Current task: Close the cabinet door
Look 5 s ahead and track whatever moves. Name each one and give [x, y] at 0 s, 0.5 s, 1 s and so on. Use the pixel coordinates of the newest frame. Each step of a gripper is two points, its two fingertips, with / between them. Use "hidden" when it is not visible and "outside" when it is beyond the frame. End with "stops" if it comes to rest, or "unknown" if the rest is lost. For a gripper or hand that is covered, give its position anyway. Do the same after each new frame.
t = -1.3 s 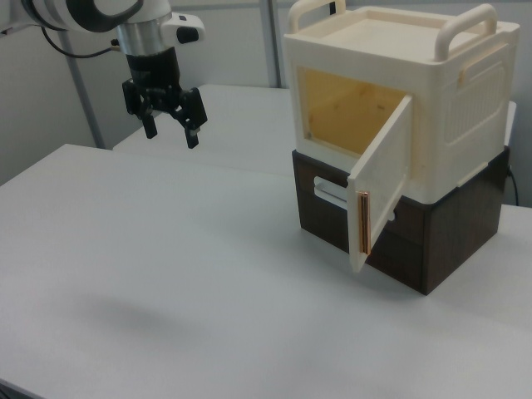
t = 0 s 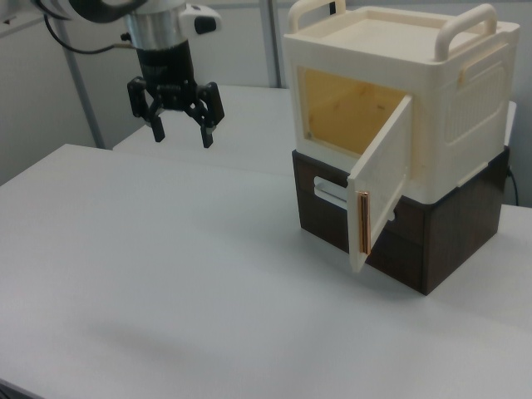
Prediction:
cream cabinet door: [383, 173] [383, 173] [383, 173] [383, 173] [382, 172] [359, 153] [337, 135] [349, 126] [355, 121] stops
gripper: [208, 145]/[163, 140] [212, 133]/[209, 132] [317, 106]/[316, 106] [387, 134]/[386, 134] [396, 167]/[395, 166] [345, 137]/[345, 136] [327, 113]/[327, 112] [343, 100]/[343, 99] [284, 149]/[282, 149] [190, 146]/[186, 145] [163, 152]/[153, 149]

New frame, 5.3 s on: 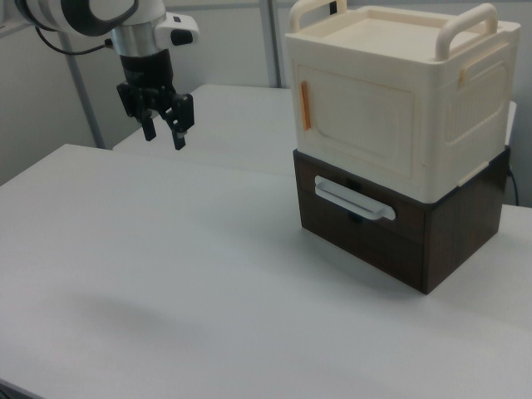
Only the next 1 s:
gripper: [179, 148]/[154, 140] [191, 143]/[154, 136] [178, 148]/[141, 141]

